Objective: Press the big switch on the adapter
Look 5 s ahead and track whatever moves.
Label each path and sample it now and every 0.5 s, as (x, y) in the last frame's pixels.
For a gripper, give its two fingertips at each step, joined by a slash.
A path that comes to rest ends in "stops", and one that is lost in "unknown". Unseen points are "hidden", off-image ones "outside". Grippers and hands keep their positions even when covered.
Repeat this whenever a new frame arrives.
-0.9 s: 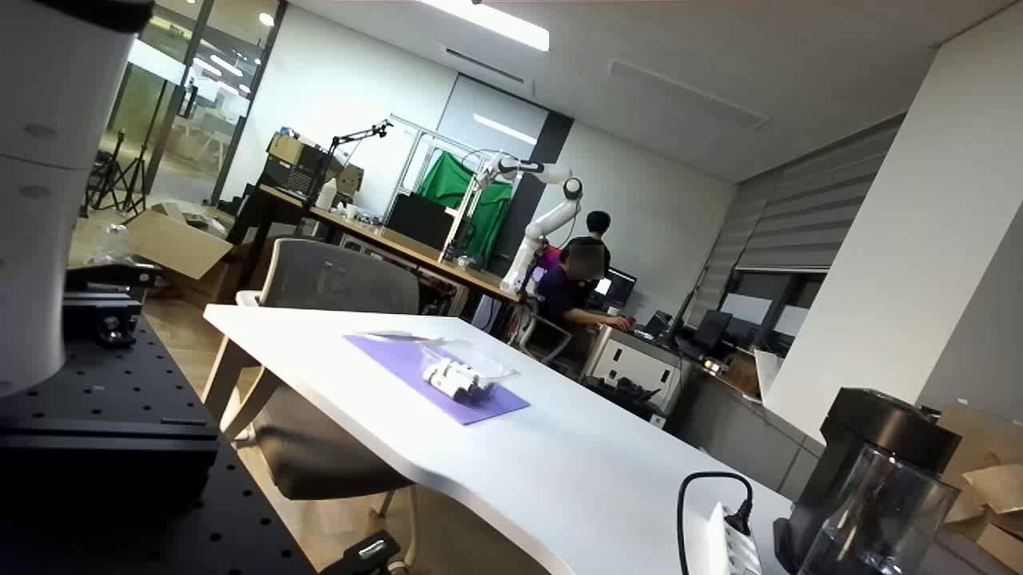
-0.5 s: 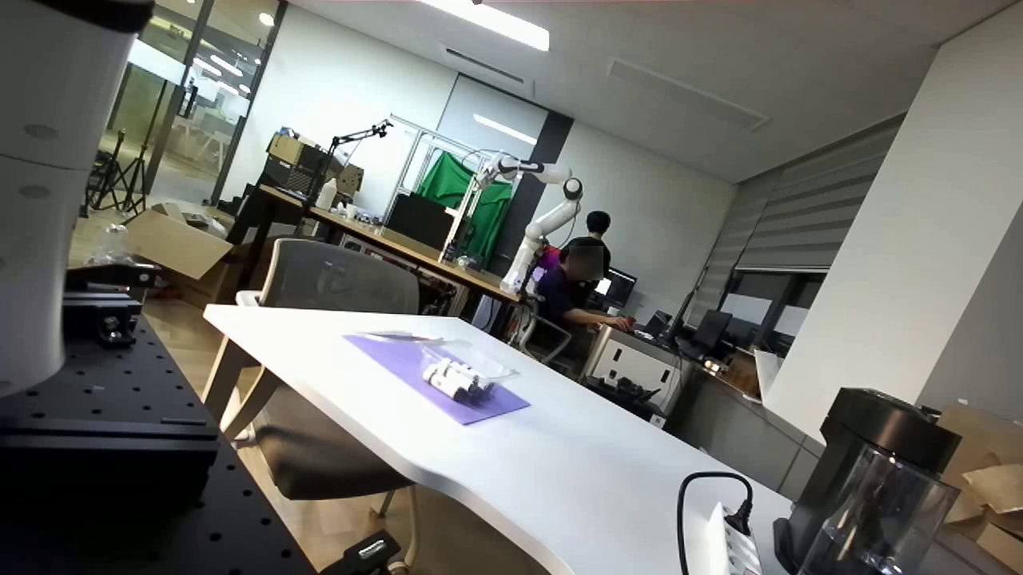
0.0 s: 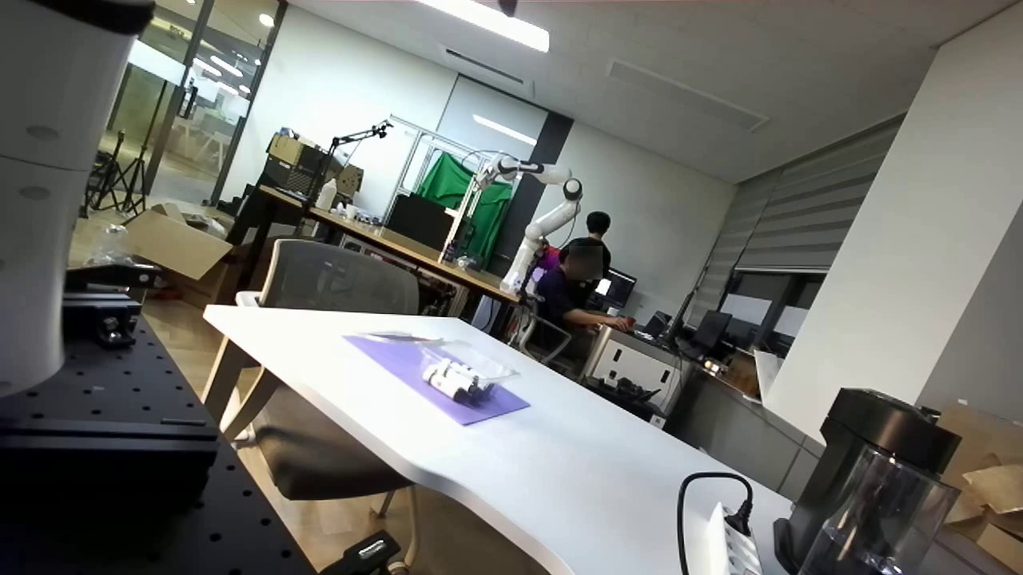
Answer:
gripper: outside/(517, 12) (896, 39)/(753, 77) (971, 147)/(890, 160) (971, 133)/(891, 147) (960, 144)/(896, 155) (839, 313)/(838, 313) (759, 462)/(759, 462) (782, 562)/(781, 562) outside outside outside

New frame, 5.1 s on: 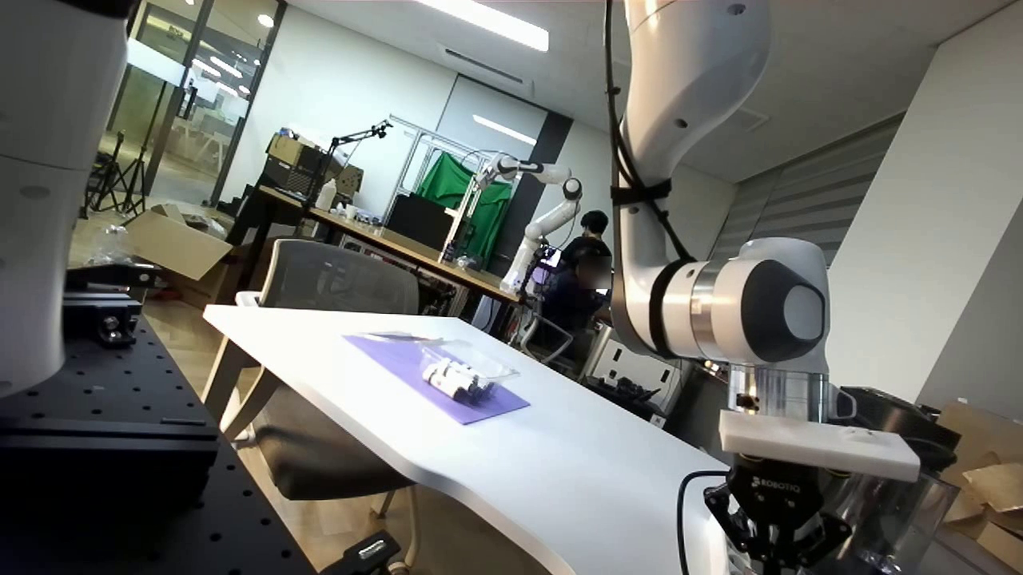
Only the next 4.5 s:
gripper: outside outside outside outside outside outside outside outside (808, 555)/(805, 553) (858, 512)/(804, 496)

